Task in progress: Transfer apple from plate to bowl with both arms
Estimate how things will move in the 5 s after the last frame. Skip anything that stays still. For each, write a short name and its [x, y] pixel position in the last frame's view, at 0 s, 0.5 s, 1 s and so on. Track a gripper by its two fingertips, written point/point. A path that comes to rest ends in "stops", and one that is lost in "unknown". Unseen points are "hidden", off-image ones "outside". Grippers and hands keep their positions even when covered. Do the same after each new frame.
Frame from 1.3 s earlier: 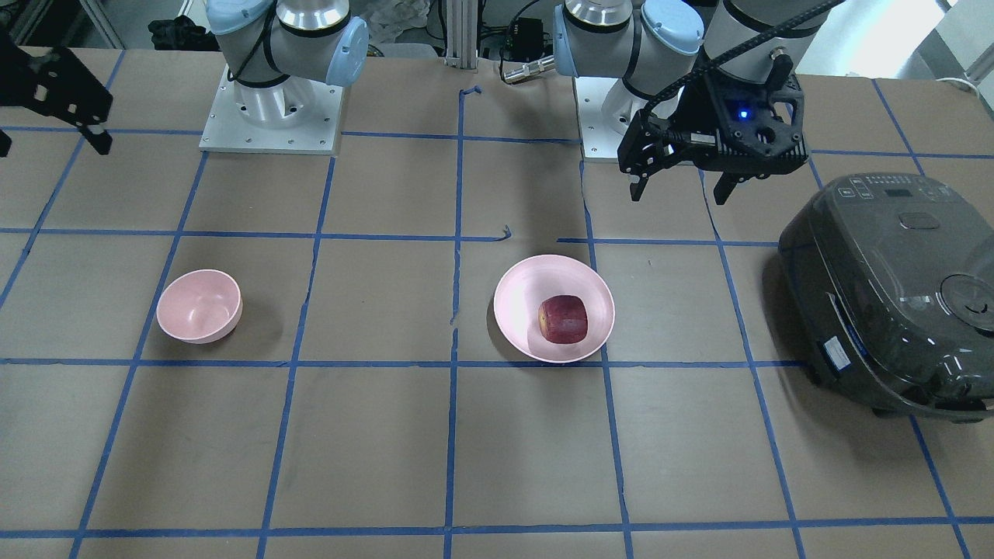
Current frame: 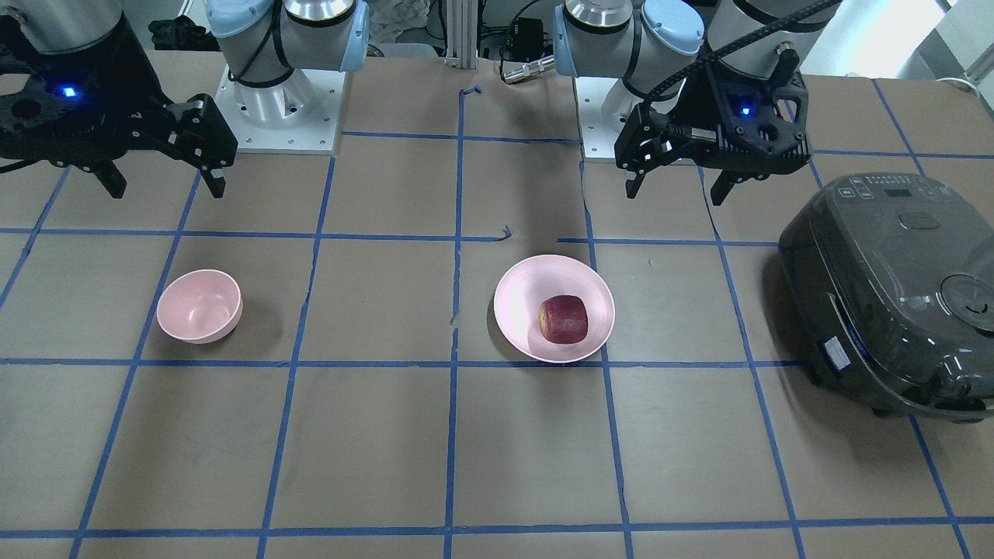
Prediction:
small pink bowl: [199, 306] [199, 306] [199, 306] [199, 306] [199, 306] [199, 306] [199, 306] [200, 306] [203, 306] [234, 305] [313, 302]
robot's left gripper: [713, 198]/[634, 193] [713, 202]/[635, 197] [712, 203]/[634, 198] [715, 202]/[637, 198] [676, 262]/[607, 265] [626, 302]/[566, 306] [610, 319]/[554, 323] [593, 320]/[540, 324] [583, 322]/[534, 325] [574, 327]/[536, 329] [578, 334]/[538, 335]
robot's right gripper: [217, 191]/[126, 192] [218, 192]/[127, 192] [220, 191]/[129, 193] [218, 193]/[127, 194] [160, 225]/[72, 227] [98, 269]/[23, 274] [161, 301]/[100, 305] [190, 310]/[148, 314] [174, 313]/[170, 314] [206, 314]/[202, 315] [324, 304]/[321, 303]

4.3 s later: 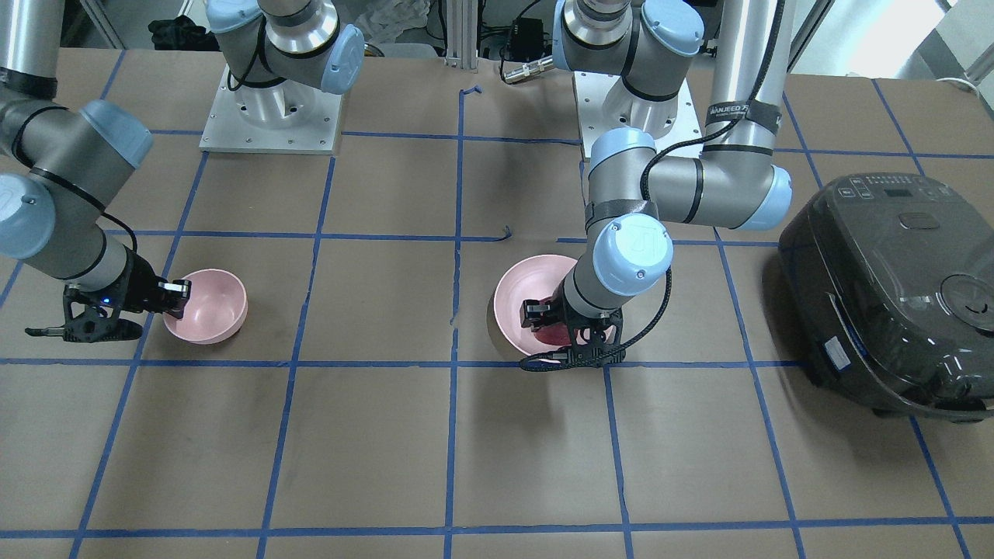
red apple: [559, 320] [550, 317] [541, 314] [496, 306] [440, 296] [395, 292] [370, 296] [367, 300] stops
small pink bowl: [205, 306] [284, 303] [363, 300] [378, 300] stops
robot's left gripper: [577, 326]/[534, 328] [575, 330]/[536, 331] [570, 332]/[528, 332] [520, 318]/[477, 318] [464, 299]/[421, 297] [409, 294]/[365, 293] [389, 298]/[347, 300] [396, 300]/[347, 303] [441, 313]/[381, 315] [596, 305]/[531, 305] [689, 207]/[609, 208]
robot's right gripper: [183, 313]/[179, 314] [286, 311]/[283, 310] [349, 297]/[346, 297] [355, 304]/[327, 300] [318, 320]/[256, 310] [282, 238]/[203, 225] [272, 200]/[187, 187] [275, 216]/[189, 205] stops

